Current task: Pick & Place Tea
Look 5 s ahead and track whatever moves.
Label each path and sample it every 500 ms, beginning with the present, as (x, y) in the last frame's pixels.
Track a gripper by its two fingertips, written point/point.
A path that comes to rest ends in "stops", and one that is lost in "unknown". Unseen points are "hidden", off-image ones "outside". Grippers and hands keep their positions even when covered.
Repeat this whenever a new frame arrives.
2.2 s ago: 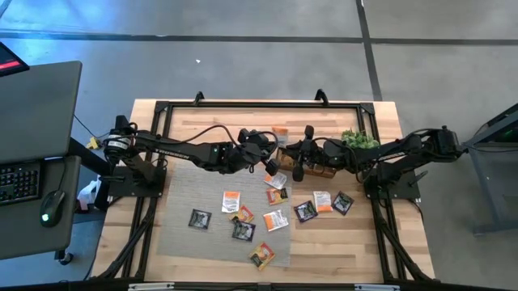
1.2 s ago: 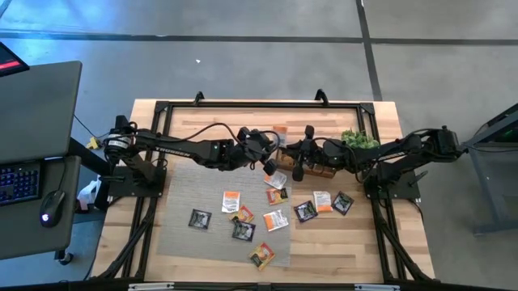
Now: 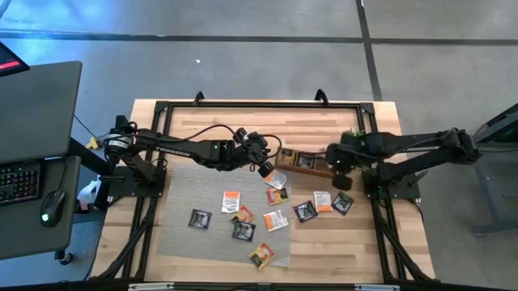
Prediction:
robot's left gripper: (267, 144)/(271, 150) (267, 143)/(270, 149) (267, 143)/(270, 149) (267, 143)/(270, 149) (267, 143)/(270, 149) (267, 143)/(270, 149) (261, 143)/(265, 149) (257, 146)/(260, 152) stops
robot's right gripper: (334, 167)/(334, 167) (335, 167)/(335, 167) (342, 152)/(342, 152) (339, 156)/(339, 156) (339, 156)/(339, 156) (337, 156)/(336, 153) (323, 175)/(322, 171) (322, 199)/(321, 194) (325, 194)/(325, 190) (326, 195)/(326, 191) (320, 195)/(320, 194)

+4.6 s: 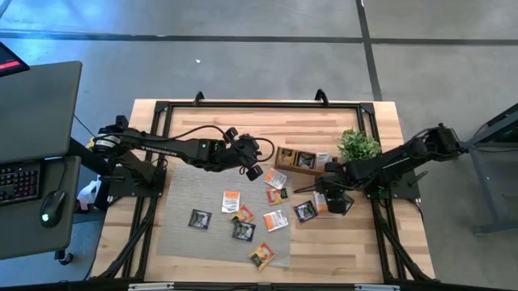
white and orange tea packet: (322, 201) (313, 202) hidden hidden hidden hidden hidden (324, 162) stops
robot's right gripper: (326, 195)/(325, 192) (316, 190)/(316, 190) (333, 156)/(333, 156) (334, 155)/(334, 154) (334, 160)/(335, 157) (330, 162)/(331, 158) (285, 187)/(285, 183) (282, 199)/(281, 195) (277, 206)/(277, 202) (280, 213)/(279, 209) (279, 213)/(278, 209)

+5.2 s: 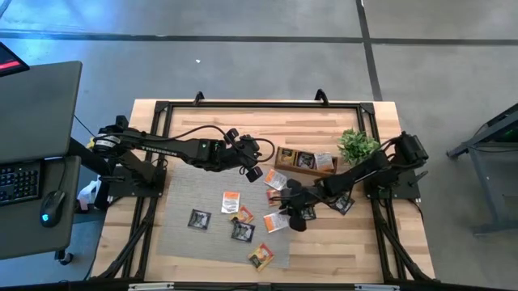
white and orange tea packet: (276, 221) (277, 222) (278, 222) hidden hidden (324, 161) stops
robot's right gripper: (279, 215)/(279, 211) (279, 213)/(279, 211) (282, 205)/(282, 205) (320, 158)/(320, 158) (322, 155)/(322, 155) (324, 157)/(324, 156) (315, 162)/(315, 157) (289, 189)/(289, 184) (288, 182)/(288, 177) (286, 183)/(284, 179) (283, 182)/(281, 176)

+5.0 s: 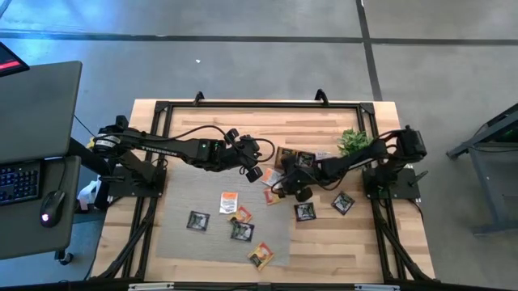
white and orange tea packet: (273, 179) (273, 178) (280, 182) hidden hidden (322, 164) (317, 190) stops
robot's right gripper: (283, 182)/(281, 176) (285, 182)/(284, 180) (289, 186)/(289, 186) (311, 163)/(311, 163) (329, 153)/(329, 153) (325, 157)/(325, 157) (328, 167)/(328, 167) (313, 200)/(313, 197) (321, 205)/(322, 196) (322, 200)/(326, 190) (324, 196)/(326, 190)

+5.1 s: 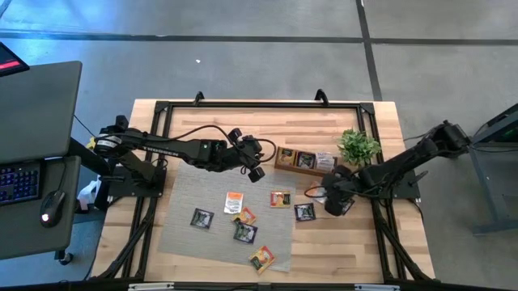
white and orange tea packet: (319, 193) (319, 184) hidden hidden hidden (322, 159) (322, 159) (322, 159) hidden (323, 161) (323, 161)
robot's right gripper: (324, 195)/(325, 192) (326, 179)/(326, 179) (330, 150)/(330, 150) (326, 153)/(326, 153) (326, 157)/(325, 157) (326, 156)/(325, 156) (327, 160)/(326, 160) (327, 154)/(325, 153) (328, 152)/(321, 150) (328, 160)/(325, 156) (322, 168)/(322, 167)

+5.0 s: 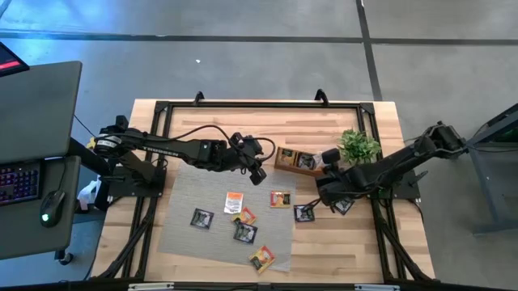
robot's left gripper: (262, 153)/(266, 159) (263, 153)/(266, 159) (263, 153)/(266, 159) (264, 158)/(267, 164) (262, 163)/(265, 170) stops
robot's right gripper: (322, 168)/(322, 167) (316, 168)/(315, 168) (319, 168)/(319, 167) (307, 193)/(306, 193) (295, 202)/(294, 195) (287, 196)/(290, 189) (287, 193)/(290, 187) (284, 193)/(287, 188) (288, 191)/(288, 191) (290, 167)/(290, 167) (294, 148)/(294, 148)

